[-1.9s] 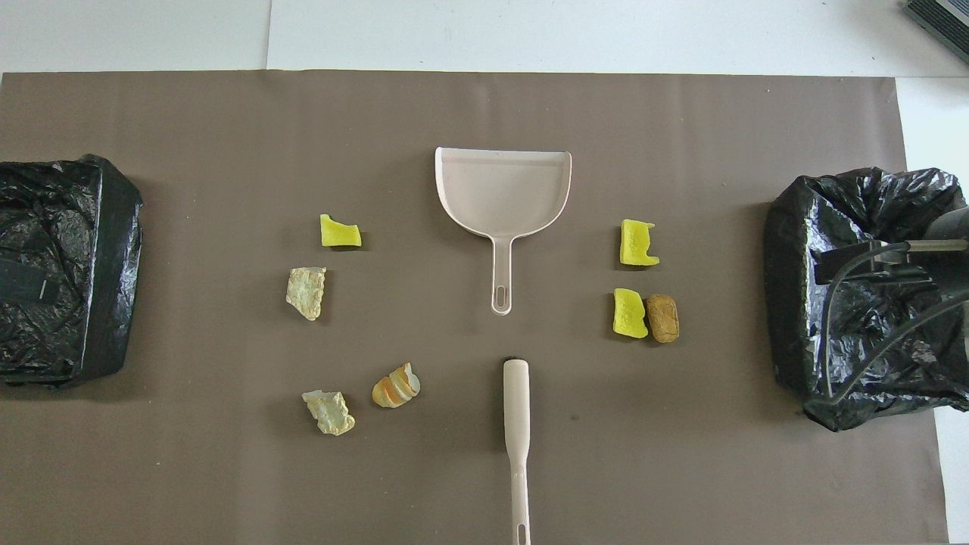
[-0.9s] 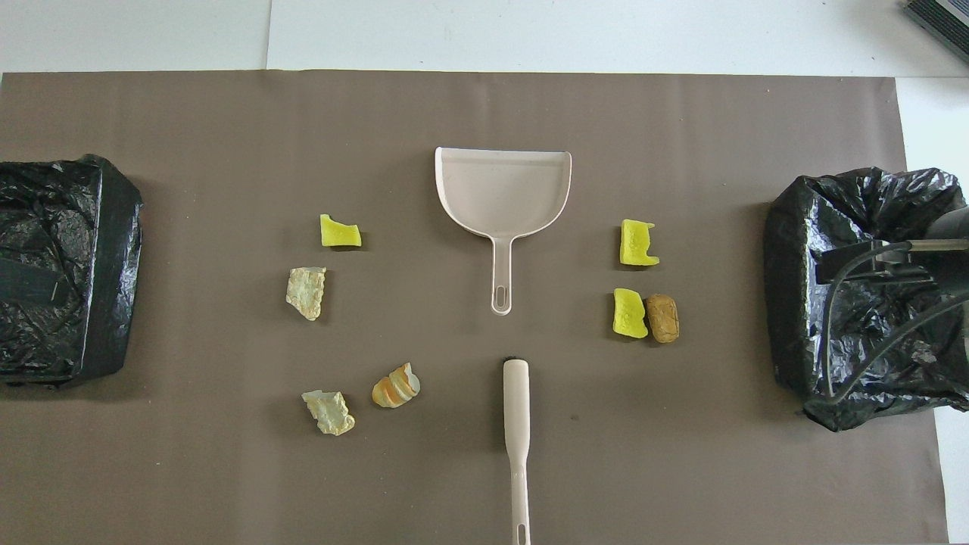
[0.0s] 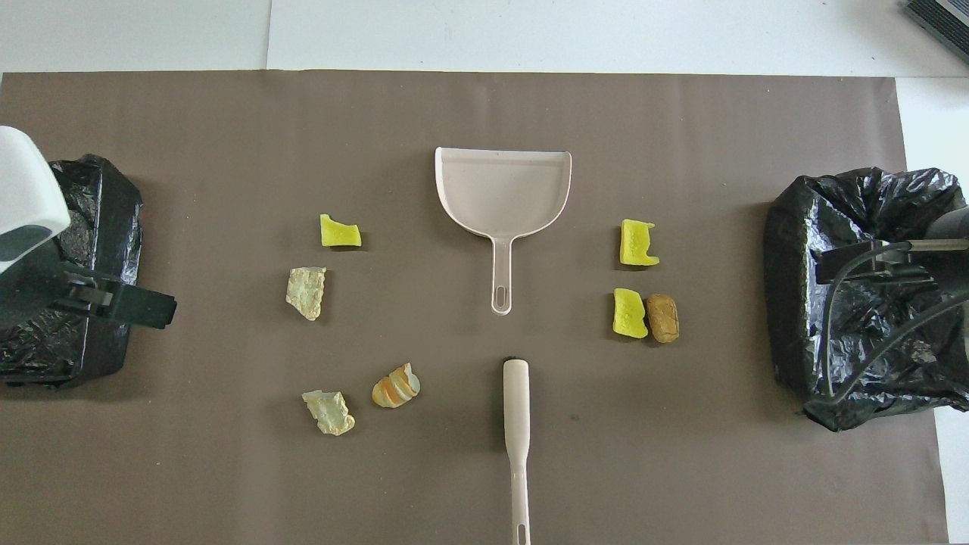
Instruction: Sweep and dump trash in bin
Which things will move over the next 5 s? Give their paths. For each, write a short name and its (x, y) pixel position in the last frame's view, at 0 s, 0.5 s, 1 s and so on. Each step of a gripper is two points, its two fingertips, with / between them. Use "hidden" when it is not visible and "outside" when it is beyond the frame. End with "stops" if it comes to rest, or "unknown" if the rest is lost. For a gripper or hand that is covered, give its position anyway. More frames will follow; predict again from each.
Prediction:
beige hand brush: (518, 450) (518, 450) (518, 450) (518, 450) (518, 450) (518, 450) (516, 449) (479, 422) (388, 355) (279, 286) (226, 264)
robot's left gripper: (153, 308)/(62, 287) (326, 370)/(247, 345) (456, 418)/(388, 397) (536, 464)/(476, 448) (544, 500)/(485, 488) (549, 503)/(495, 494) (530, 498)/(504, 496) (498, 477)/(482, 477) (409, 390)/(392, 395) (299, 325)/(282, 329) (227, 308)/(210, 306)
robot's right gripper: (904, 274)/(822, 272) (904, 274)/(822, 272) (904, 274)/(822, 272) (904, 274)/(822, 272) (904, 274)/(822, 272) (904, 274)/(822, 272) (900, 280)/(818, 279) (885, 299)/(802, 303) (756, 267)/(683, 269) (581, 258)/(521, 252) (530, 266)/(474, 262)

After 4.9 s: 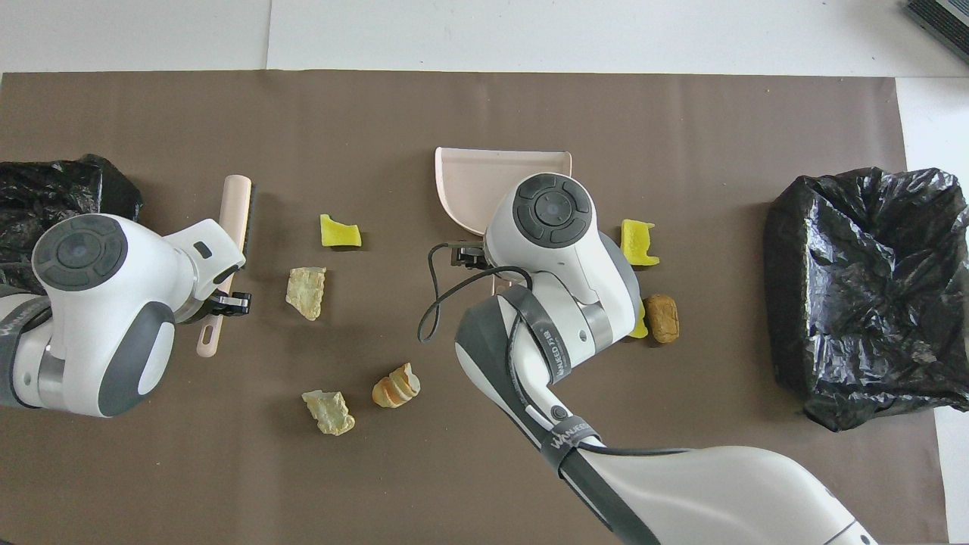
beige dustpan: (503, 206) (503, 206) (510, 221) (524, 245) (526, 307) (509, 348) (491, 357) stops
beige hand brush: (224, 263) (242, 268) (280, 293) (322, 321) (339, 335) (315, 321) (317, 313) (376, 334) (432, 359) (401, 361) (307, 361)
small yellow sponge piece: (339, 232) (339, 232) (355, 247) (384, 275) (398, 289) (398, 289) (398, 289) (424, 344) (452, 401) stops
pale ridged food scrap: (306, 291) (306, 291) (324, 305) (357, 330) (370, 342) (366, 341) (364, 341) (371, 346) (378, 353) stops
robot's left gripper: (228, 307)/(211, 306) (239, 311)/(222, 307) (285, 332)/(269, 327) (319, 361)/(304, 354) (332, 382)/(317, 376) (316, 368)/(300, 365) (303, 352)/(287, 349) (373, 368)/(359, 362) (439, 411)/(425, 405) (406, 398)/(391, 394) (302, 410)/(284, 409)
robot's right gripper: (529, 267)/(473, 263) (525, 269)/(485, 266) (523, 263)/(505, 263) (587, 270)/(569, 281) (615, 343)/(607, 362) (589, 356)/(586, 375) (567, 361)/(565, 380) stops

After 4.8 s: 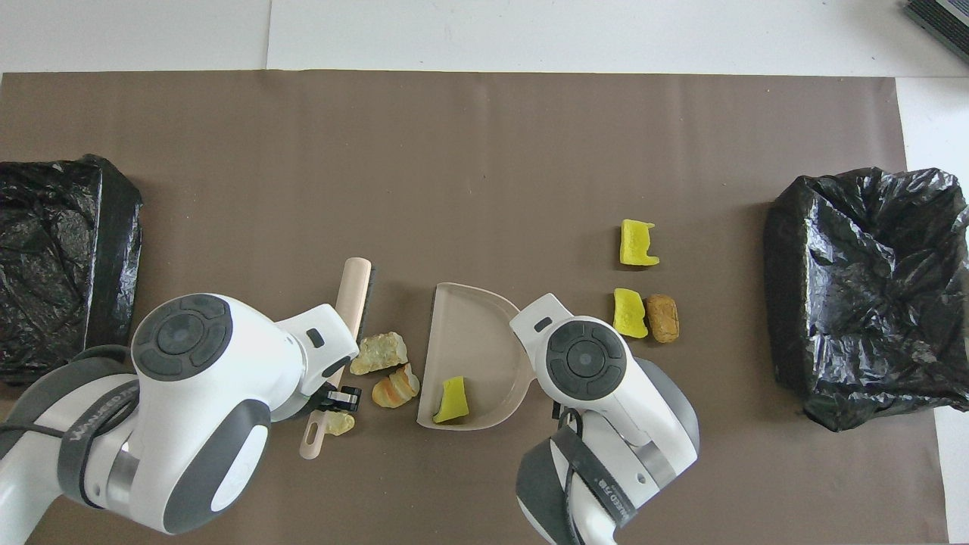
beige dustpan: (484, 359) (484, 359) (484, 359) (484, 359) (484, 359) (484, 359) (484, 359) (498, 351) (564, 299) (745, 272) (906, 278)
beige hand brush: (336, 356) (264, 369) (227, 396) (299, 452) (343, 419) (408, 401) (428, 400) (380, 377) (373, 376) (432, 439) (467, 482)
small yellow sponge piece: (451, 400) (451, 400) (451, 400) (451, 400) (451, 400) (465, 402) (469, 402) (477, 396) (532, 347) (704, 320) (870, 328)
pale ridged food scrap: (378, 353) (378, 353) (378, 353) (378, 353) (378, 342) (431, 315) (460, 303) (478, 293) (550, 236) (744, 205) (909, 210)
pale ridged food scrap: (329, 412) (329, 412) (329, 412) (329, 412) (356, 373) (450, 334) (491, 331) (505, 326) (572, 277) (756, 252) (917, 254)
orange striped croissant piece: (395, 386) (395, 386) (395, 386) (395, 386) (399, 376) (459, 371) (480, 370) (492, 364) (554, 315) (730, 288) (896, 293)
robot's left gripper: (335, 401)/(318, 398) (272, 412)/(254, 414) (246, 435)/(229, 441) (323, 489)/(307, 497) (374, 455)/(359, 463) (432, 433)/(416, 435) (448, 441)/(432, 441) (382, 420)/(364, 420) (368, 412)/(351, 411) (444, 484)/(426, 484) (486, 541)/(469, 543)
robot's right gripper: (567, 361)/(565, 380) (567, 361)/(565, 380) (567, 361)/(565, 380) (567, 360)/(564, 379) (567, 360)/(565, 379) (567, 360)/(565, 379) (567, 360)/(565, 379) (579, 353)/(577, 372) (645, 316)/(641, 336) (844, 289)/(836, 309) outside

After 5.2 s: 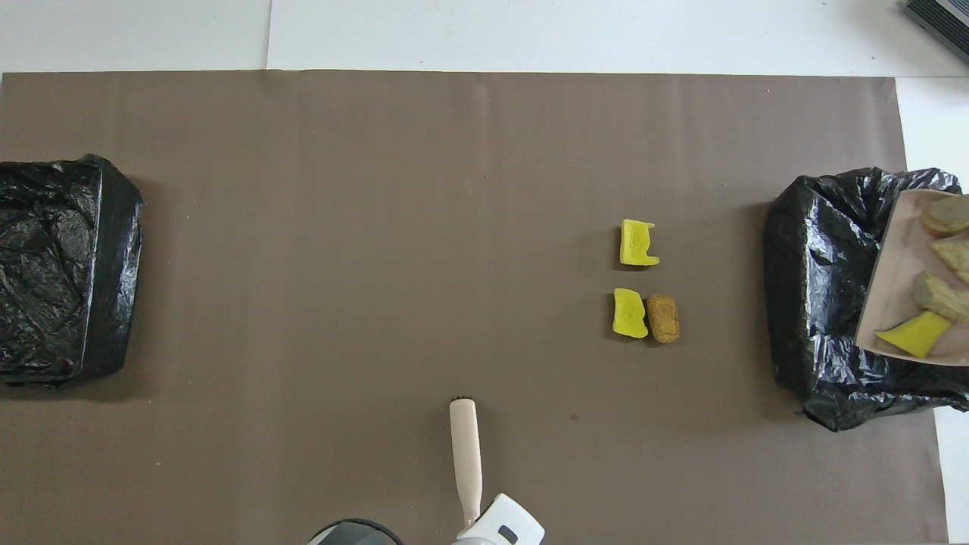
beige dustpan: (948, 283) (956, 299) (959, 290) (964, 261) (902, 207) (770, 176) (619, 159) (517, 175) (497, 189) (498, 202) (498, 204)
small yellow sponge piece: (914, 333) (882, 355) (857, 355) stops
pale ridged food scrap: (949, 215) (876, 255) (844, 270) stops
pale ridged food scrap: (958, 257) (918, 279) (881, 296) (866, 304) stops
orange striped croissant piece: (940, 297) (877, 316) (828, 321) stops
robot's left gripper: outside (487, 543)/(470, 543) (487, 539)/(471, 540) (486, 537)/(470, 538) (494, 497)/(442, 501) (422, 363)/(356, 361) (297, 257)/(220, 245) (132, 223)/(38, 201) (101, 233)/(6, 212) (70, 235)/outside (62, 248)/outside
robot's right gripper: outside outside outside outside outside (852, 223)/(833, 243) (655, 230)/(635, 240) (517, 249)/(497, 247) (492, 263)/(475, 259) (502, 277)/(469, 270) (546, 326)/(480, 317)

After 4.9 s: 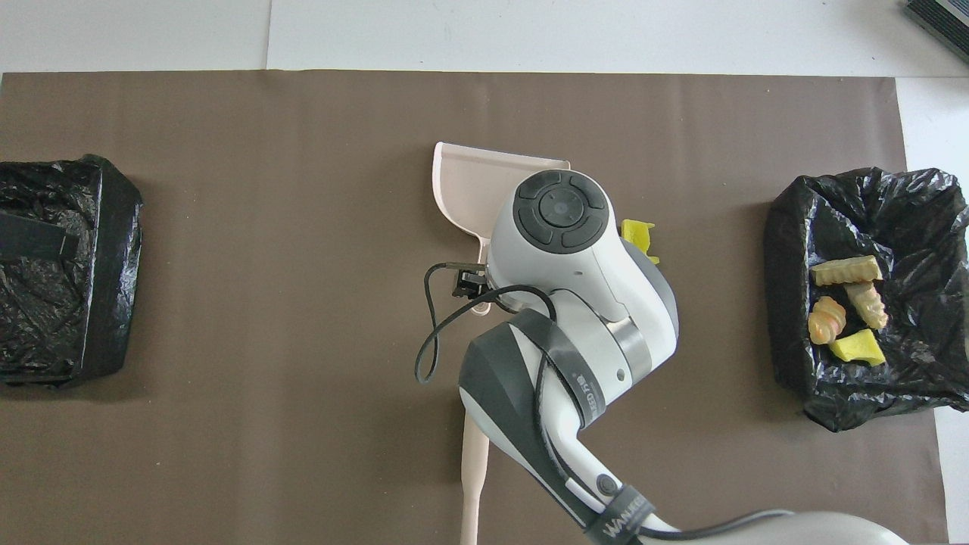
beige dustpan: (498, 204) (498, 204) (498, 204) (498, 204) (498, 204) (498, 204) (499, 202) (499, 190) (472, 181) (458, 237) (463, 281)
beige hand brush: (472, 478) (472, 478) (472, 478) (472, 478) (474, 479) (503, 472) (597, 434) (697, 380) (726, 346) (685, 368) (701, 381)
yellow sponge piece: hidden (628, 313) (628, 313) (628, 313) (628, 313) (628, 313) (628, 313) (628, 313) (626, 314) (608, 318) (604, 318)
brown nugget: hidden (663, 318) (663, 318) (663, 318) (663, 318) (663, 318) (663, 318) (663, 318) (661, 319) (640, 326) (636, 327)
robot's left gripper: (62, 245)/outside (74, 222)/outside (234, 209)/(156, 181) (392, 247)/(330, 218) (505, 285)/(448, 265) (505, 281)/(450, 265) (508, 274)/(466, 263) (488, 254)/(469, 248) (436, 244)/(420, 232) (387, 266)/(381, 247) (379, 296)/(379, 276)
robot's right gripper: (540, 303)/(478, 294) (533, 423)/(465, 417) (513, 526)/(452, 521) (507, 540)/(448, 535) (487, 538)/(467, 536) (497, 538)/(480, 537) (604, 500)/(586, 499) (718, 430)/(700, 431) (744, 391)/(727, 393) (704, 420)/(687, 422) (745, 433)/(728, 433)

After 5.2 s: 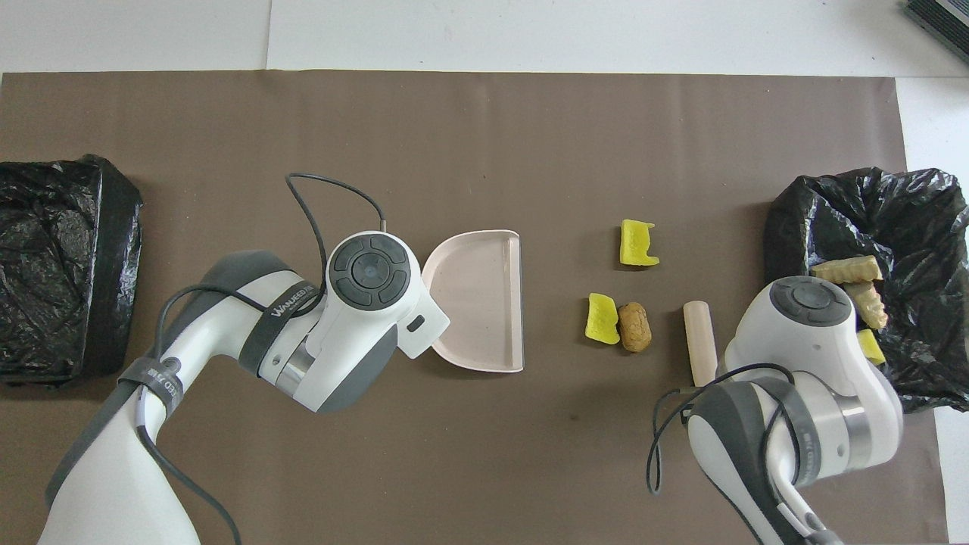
beige hand brush: (709, 388) (597, 405) (553, 398) (641, 329) (692, 292) (598, 337) (565, 349) (547, 363) (527, 395) (516, 412) (516, 427)
yellow sponge piece: (603, 318) (559, 308) (522, 298) (520, 293) (518, 287) (509, 286) (481, 288) (459, 289) stops
notched yellow sponge piece: (637, 242) (637, 242) (637, 242) (638, 242) (641, 241) (552, 280) (519, 288) (501, 296) (485, 322) (485, 329) (494, 338)
brown nugget: (634, 327) (556, 335) (492, 340) (497, 333) (501, 322) (497, 322) (484, 327) (470, 331) stops
robot's right gripper: (722, 439)/(705, 439) (592, 465)/(576, 466) (529, 459)/(513, 459) (676, 372)/(659, 376) (727, 326)/(712, 333) (626, 380)/(612, 385) (545, 408)/(530, 412) (571, 411)/(556, 416) (559, 442)/(544, 447) (538, 471)/(522, 475) (538, 496)/(521, 499)

